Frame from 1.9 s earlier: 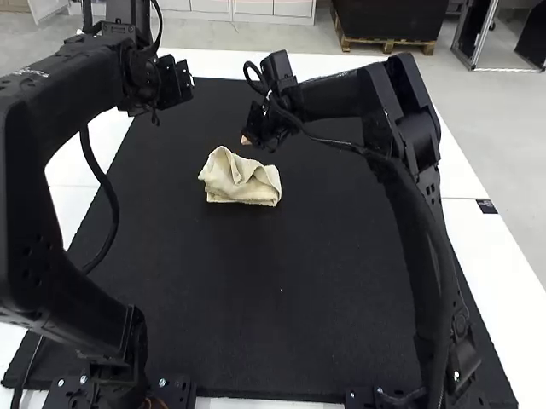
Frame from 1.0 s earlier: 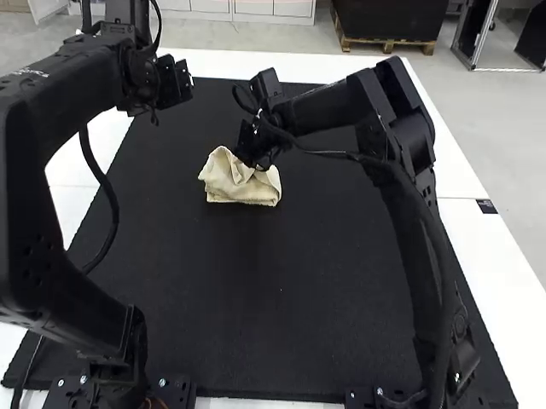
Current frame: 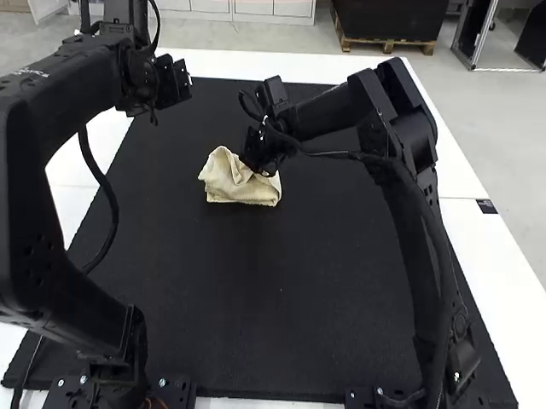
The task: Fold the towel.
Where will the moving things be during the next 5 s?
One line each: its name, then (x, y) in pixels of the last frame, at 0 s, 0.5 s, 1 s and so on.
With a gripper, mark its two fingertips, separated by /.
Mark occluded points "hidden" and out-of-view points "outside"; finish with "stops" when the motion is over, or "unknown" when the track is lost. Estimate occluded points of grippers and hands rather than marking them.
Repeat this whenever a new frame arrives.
robot's right gripper: (240, 160)/(240, 160) (240, 160)/(240, 160) (241, 164)/(241, 164) (234, 172)/(234, 172) (224, 178)/(224, 178) (219, 165)/(219, 165) (221, 157)/(221, 157) (243, 160)/(243, 160) (229, 166)/(229, 166) (228, 167)/(228, 167) (237, 162)/(237, 162)

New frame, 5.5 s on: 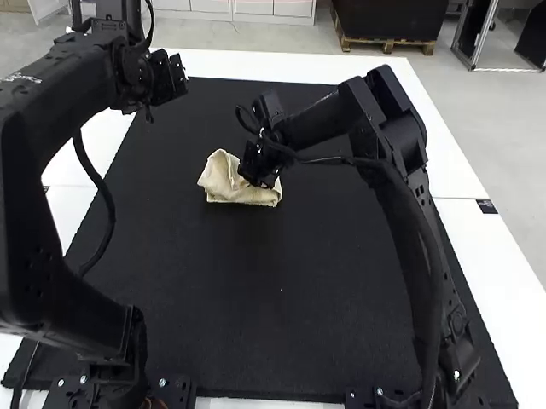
cream towel: (240, 181) (240, 181) (240, 181) (240, 181) (239, 181) (236, 181) (233, 181) (230, 181) stops
robot's left gripper: (145, 98)/(181, 78) (145, 98)/(181, 78) (144, 98)/(180, 78) (143, 98)/(179, 78) (145, 109)/(180, 89) stops
robot's right gripper: (240, 175)/(240, 175) (231, 178)/(231, 178) (229, 169)/(229, 169) (229, 169)/(229, 169) (231, 179)/(231, 179) (229, 178)/(229, 178) (219, 179)/(219, 179) (208, 172)/(208, 172) (196, 167)/(196, 167) (187, 178)/(187, 178) (186, 182)/(186, 182)

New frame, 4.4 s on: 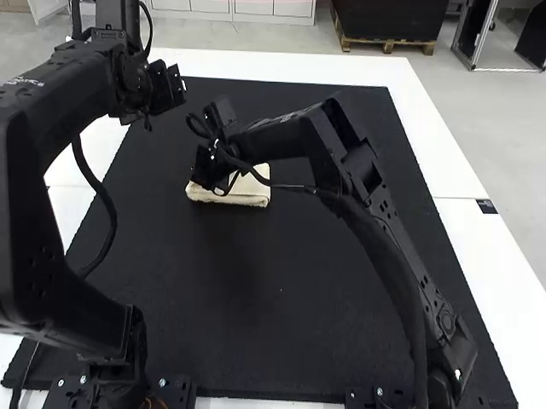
robot's left gripper: (144, 110)/(179, 89) (144, 110)/(179, 89) (144, 110)/(179, 89) (142, 104)/(178, 82) (141, 101)/(177, 80) (136, 90)/(172, 67) (128, 86)/(166, 62) (120, 98)/(160, 73) (113, 88)/(153, 63) (110, 122)/(151, 96) (114, 103)/(157, 87)
robot's right gripper: (189, 176)/(189, 176) (187, 185)/(187, 185) (179, 171)/(179, 171) (186, 113)/(186, 113) (227, 104)/(227, 104) (304, 69)/(304, 69) (380, 80)/(380, 80) (406, 82)/(406, 82) (421, 86)/(421, 86) (443, 113)/(443, 113) (455, 117)/(455, 117)

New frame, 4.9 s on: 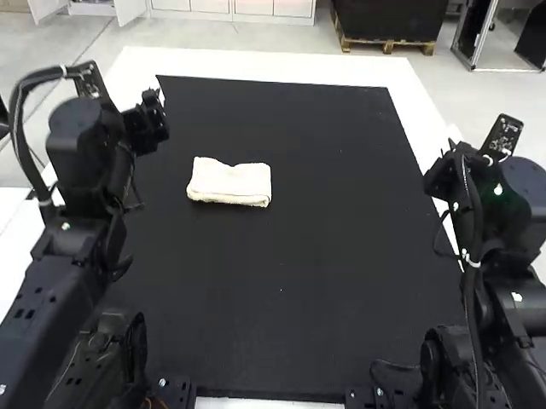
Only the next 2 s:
robot's left gripper: (110, 100)/(153, 81) (123, 126)/(167, 115) (129, 161)/(171, 154) (132, 173)/(173, 165) (138, 194)/(174, 175)
robot's right gripper: (452, 124)/(452, 124) (439, 132)/(439, 132) (419, 168)/(420, 168) (397, 186)/(432, 185) (397, 191)/(437, 191)

